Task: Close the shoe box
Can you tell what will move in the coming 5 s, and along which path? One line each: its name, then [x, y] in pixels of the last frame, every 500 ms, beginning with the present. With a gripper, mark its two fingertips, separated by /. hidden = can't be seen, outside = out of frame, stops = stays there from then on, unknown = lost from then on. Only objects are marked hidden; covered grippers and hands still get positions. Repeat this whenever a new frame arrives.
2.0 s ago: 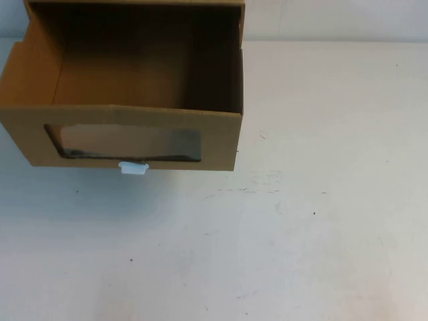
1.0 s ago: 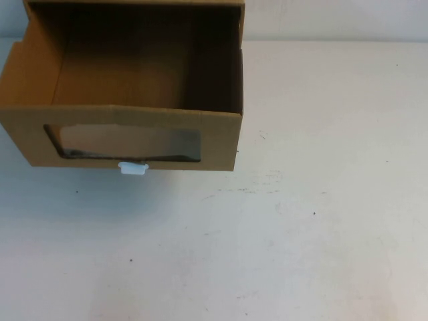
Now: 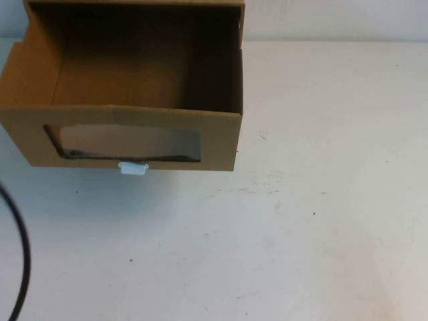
brown cardboard shoe box drawer: [127, 92] [127, 92] [127, 92] [127, 92] [127, 92] [127, 92] [127, 92] [128, 89] [131, 80] [133, 71] [139, 59]
robot's right gripper: outside outside outside outside outside [407, 206]/[407, 206] [212, 188]/[212, 188] [97, 131]/[97, 131] [95, 104]/[95, 104] [124, 49]/[124, 49] [127, 22]/[127, 22]

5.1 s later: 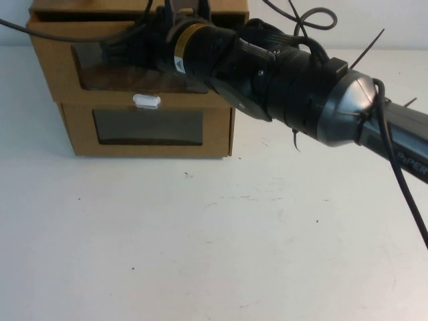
brown cardboard shoe box drawer: [140, 57] [139, 50] [139, 48] [142, 46] [139, 43] stops
robot's right gripper: [127, 18]/[127, 18] [126, 12]/[126, 12] [127, 7]/[127, 7] [136, 9]/[136, 9] [133, 52]/[134, 52] [352, 31]/[352, 31] outside [381, 279]/[381, 279] [368, 299]/[368, 299] [391, 281]/[391, 281] outside

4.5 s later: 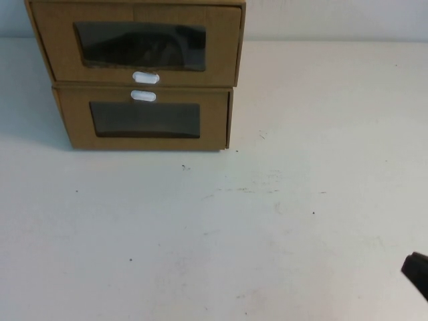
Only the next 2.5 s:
robot's right gripper: [391, 281]/[391, 281] outside outside outside stops

